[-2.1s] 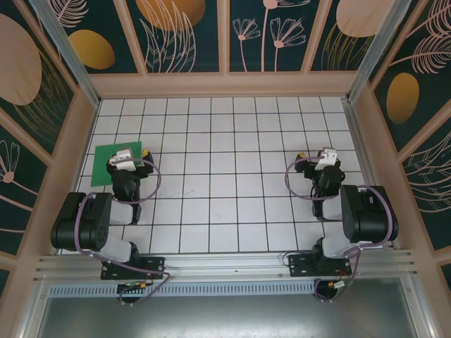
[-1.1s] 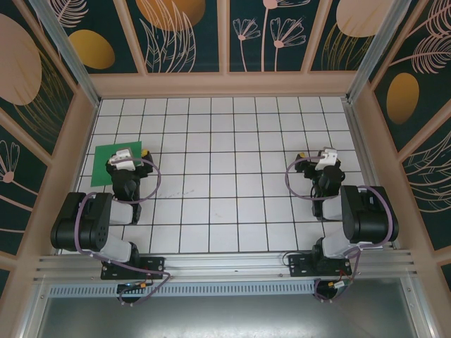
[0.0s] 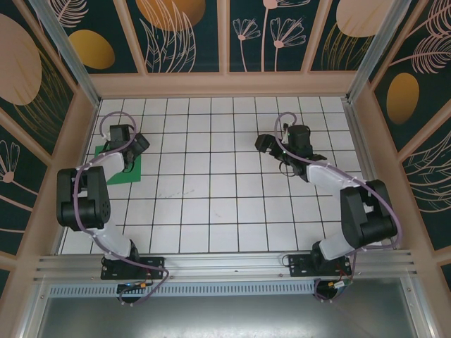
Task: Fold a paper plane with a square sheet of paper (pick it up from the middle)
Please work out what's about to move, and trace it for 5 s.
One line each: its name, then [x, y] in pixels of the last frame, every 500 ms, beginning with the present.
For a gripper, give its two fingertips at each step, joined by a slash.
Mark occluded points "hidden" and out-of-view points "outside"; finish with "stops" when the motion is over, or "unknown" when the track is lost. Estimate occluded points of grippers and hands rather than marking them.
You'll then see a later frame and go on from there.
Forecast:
green paper sheet: [117, 164] [118, 163] [150, 168] [182, 174] [189, 175] [215, 180] [236, 186] [240, 187] [257, 192] [257, 192] [252, 189]
robot's left gripper: [123, 157]/[141, 143] [133, 161]/[147, 148] [171, 168]/[184, 156] [195, 170]/[211, 158] [159, 165]/[176, 149] [155, 169]/[172, 153] [162, 170]/[178, 155] [164, 170]/[180, 154] [166, 170]/[182, 155] stops
robot's right gripper: [259, 141]/[278, 149] [252, 144]/[270, 151] [255, 146]/[274, 154] [247, 148]/[260, 152] [199, 159]/[207, 158] [217, 168]/[226, 169] [247, 174]/[261, 176] [233, 162]/[246, 163] [260, 169]/[275, 172] [245, 188]/[268, 184] [248, 191]/[270, 188]

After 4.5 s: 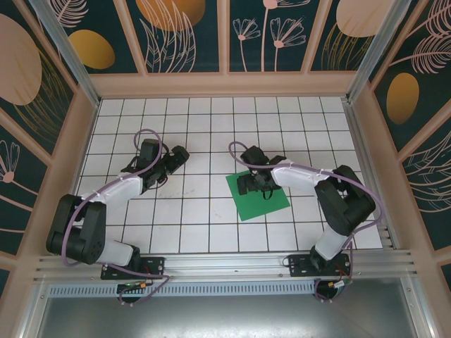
green paper sheet: [257, 192] [252, 189] [246, 186] [235, 177] [226, 169] [225, 169] [226, 170] [229, 173] [235, 177] [239, 181] [239, 182]
robot's left gripper: [169, 170]/[185, 155] [169, 171]/[185, 157] [172, 170]/[187, 155] [184, 170]/[195, 155] [204, 172]/[210, 161] [211, 170]/[214, 165] [214, 166]/[215, 164] [215, 167]/[215, 167] [223, 167]/[223, 166] [229, 174]/[229, 174] [227, 176]/[227, 175]
robot's right gripper: [245, 188]/[268, 184] [248, 191]/[270, 188] [255, 186]/[262, 186] [228, 166]/[232, 168] [228, 165]/[230, 168] [226, 165]/[229, 169] [227, 166]/[230, 170] [229, 169]/[236, 178] [237, 171]/[251, 178] [242, 171]/[255, 175] [244, 178]/[254, 181]

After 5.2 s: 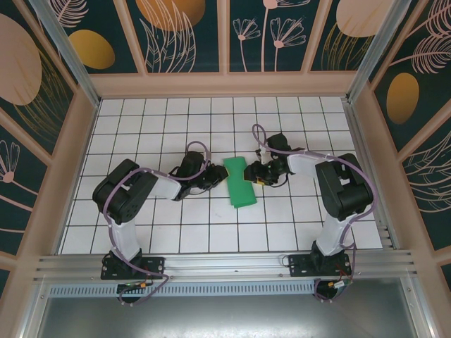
robot's left gripper: [226, 176]/[229, 174] [210, 171]/[222, 163] [206, 167]/[221, 158] [206, 168]/[223, 159] [206, 170]/[223, 160] [212, 171]/[226, 163] [225, 168]/[230, 165] [228, 171]/[232, 168] stops

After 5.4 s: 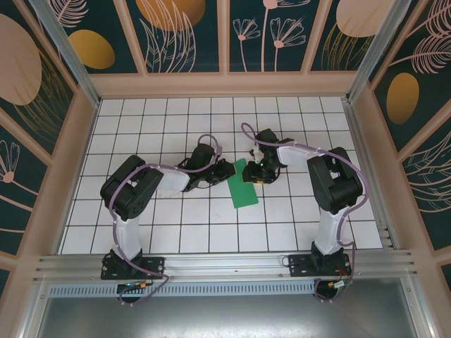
robot's right gripper: [246, 183]/[255, 184] [246, 183]/[255, 184] [245, 180]/[255, 181] [248, 163]/[250, 164] [241, 177]/[242, 177] [252, 179]/[252, 180] [249, 171]/[249, 171] [250, 173]/[250, 173] [241, 166]/[241, 166] [249, 167]/[249, 167] [243, 162]/[244, 162]

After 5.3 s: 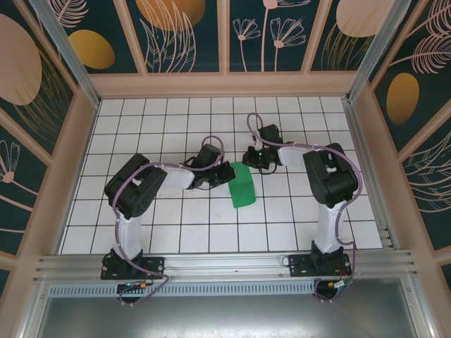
green paper sheet: [240, 184] [241, 184] [241, 184] [241, 184] [241, 184] [241, 184] [241, 184] [237, 184] [220, 183] [217, 183] [216, 184]
robot's left gripper: [232, 178]/[232, 178] [232, 178]/[233, 178] [232, 178]/[232, 178] [232, 178]/[232, 178] [232, 178]/[232, 178] [232, 178]/[232, 178] [232, 178]/[232, 178] [231, 176]/[232, 176] [210, 176]/[210, 176] [214, 166]/[214, 166] [218, 166]/[219, 166]
robot's right gripper: [244, 162]/[244, 162] [256, 155]/[256, 155] [248, 182]/[248, 182] [247, 184]/[247, 184] [257, 195]/[257, 195] [255, 191]/[255, 191] [251, 196]/[252, 197] [260, 204]/[261, 204] [242, 180]/[243, 180] [230, 176]/[230, 176] [226, 193]/[226, 193]

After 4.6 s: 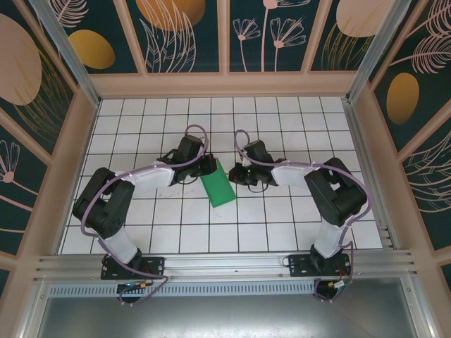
robot's left gripper: [215, 166]/[215, 165] [219, 166]/[219, 166] [219, 167]/[220, 167] [220, 169]/[221, 169] [222, 174]/[222, 174] [223, 176]/[223, 175] [223, 176]/[223, 175] [223, 176]/[223, 175] [223, 175]/[223, 175] [216, 160]/[218, 158] [210, 169]/[215, 166]
robot's right gripper: [230, 178]/[230, 178] [225, 195]/[225, 195] [230, 186]/[230, 186] [225, 196]/[226, 196] [226, 183]/[226, 183] [226, 185]/[226, 185] [226, 186]/[226, 186] [226, 193]/[227, 193] [233, 206]/[233, 206] [223, 172]/[223, 172] [222, 170]/[223, 170]

